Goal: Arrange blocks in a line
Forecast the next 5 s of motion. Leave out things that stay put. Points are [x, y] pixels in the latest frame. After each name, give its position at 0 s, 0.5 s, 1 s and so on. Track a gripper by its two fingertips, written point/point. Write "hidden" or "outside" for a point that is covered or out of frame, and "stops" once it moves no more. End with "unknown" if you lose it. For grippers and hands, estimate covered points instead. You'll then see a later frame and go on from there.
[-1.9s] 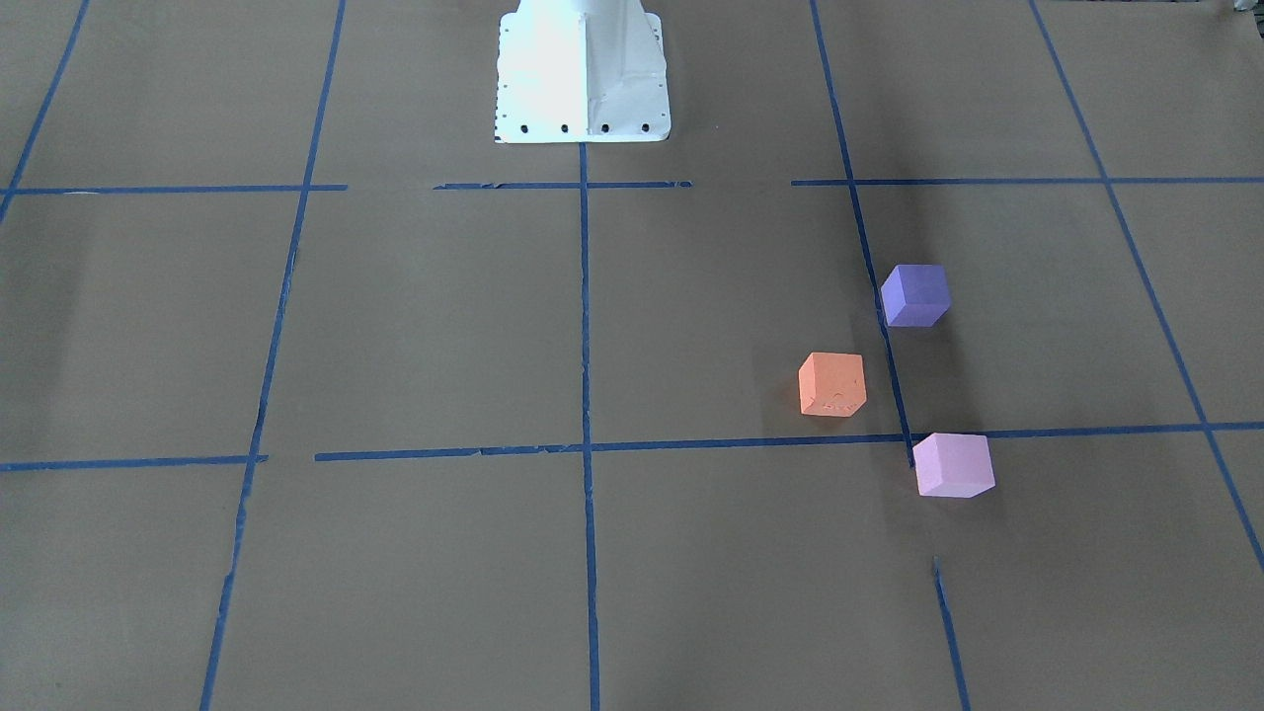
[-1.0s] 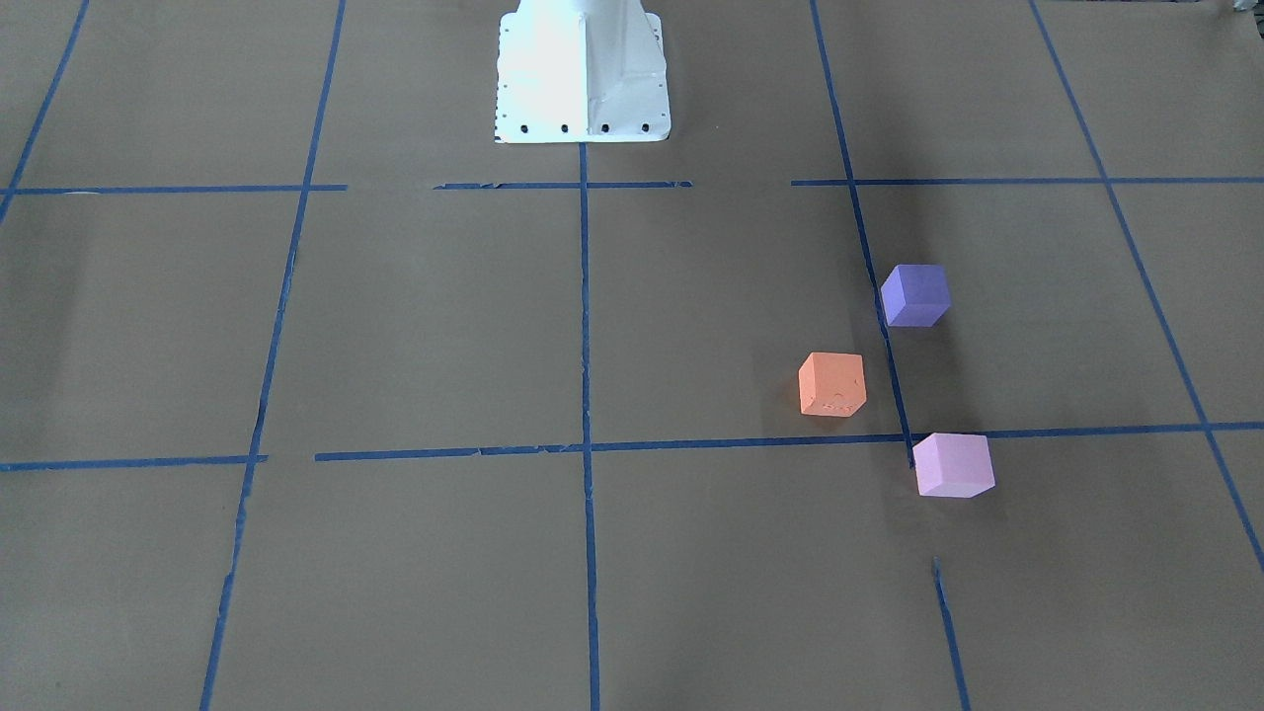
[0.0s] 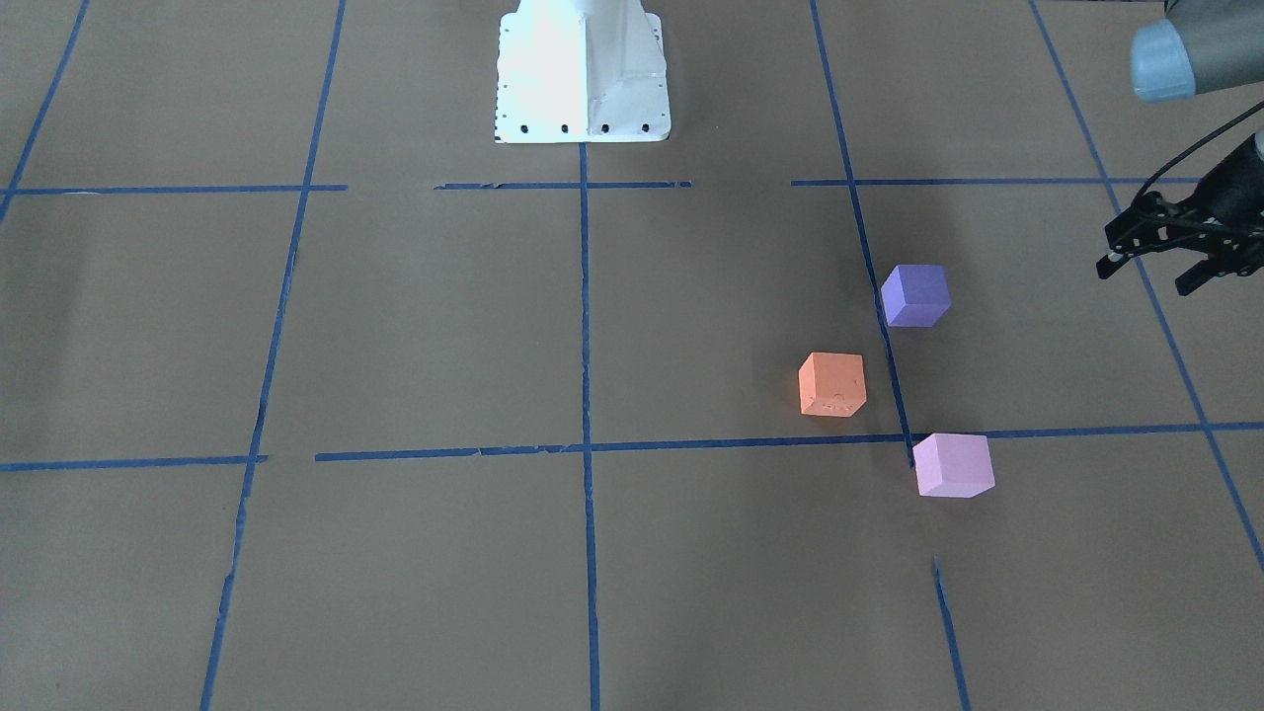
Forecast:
orange block: [831, 383] [831, 383] [831, 383] [831, 383] [831, 383] [831, 383] [831, 383] [831, 383] [829, 384] [833, 385] [904, 383]
robot's left gripper: [1177, 290]/[1102, 274] [1049, 329]/[974, 313] [915, 346]/[845, 337] [873, 354]/[806, 351] [876, 363]/[809, 361] [872, 368]/[806, 366] [865, 373]/[799, 372] [864, 381]/[800, 380] [854, 387]/[797, 385] [848, 388]/[805, 386] [940, 382]/[894, 379]

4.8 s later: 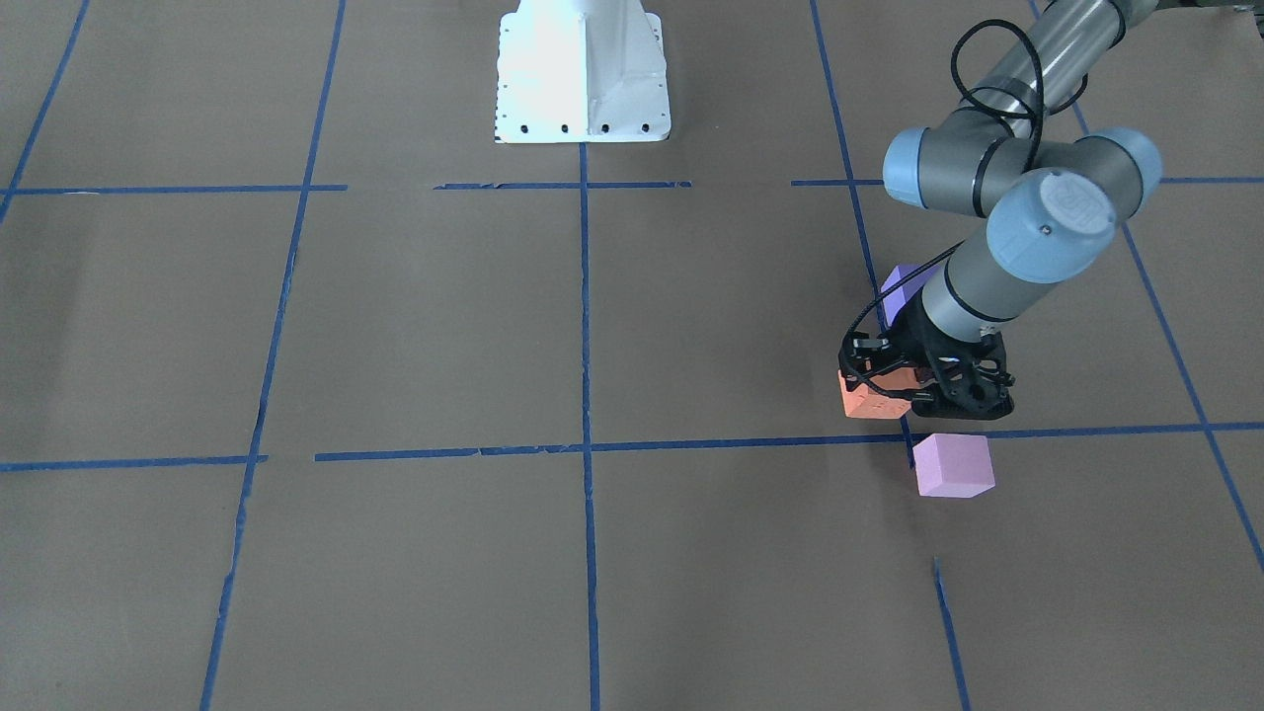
orange block: [877, 387] [933, 378] [970, 372] [958, 373] [948, 374] [946, 375] stops
robot's left gripper: [889, 387]/[845, 385] [975, 371]/[930, 369] [991, 373]/[946, 371] [971, 375]/[929, 373] [958, 375]/[917, 373] [957, 377]/[916, 375] [956, 379]/[915, 376] [956, 380]/[913, 377] [970, 379]/[906, 374] [976, 375]/[910, 371] [999, 368]/[929, 367]

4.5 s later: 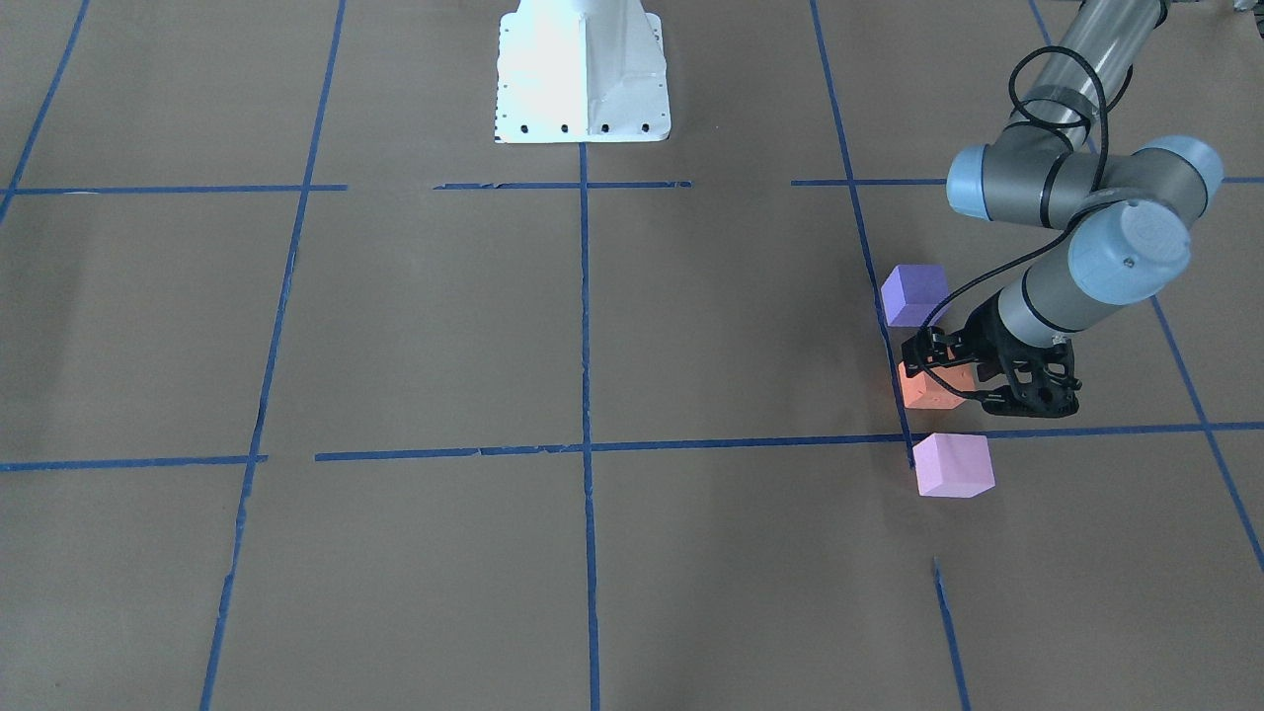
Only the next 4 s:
robot's left gripper: [975, 375]/[908, 371] [998, 368]/[928, 367] [1090, 381]/[1015, 371] outside/[1198, 370] outside outside outside stops

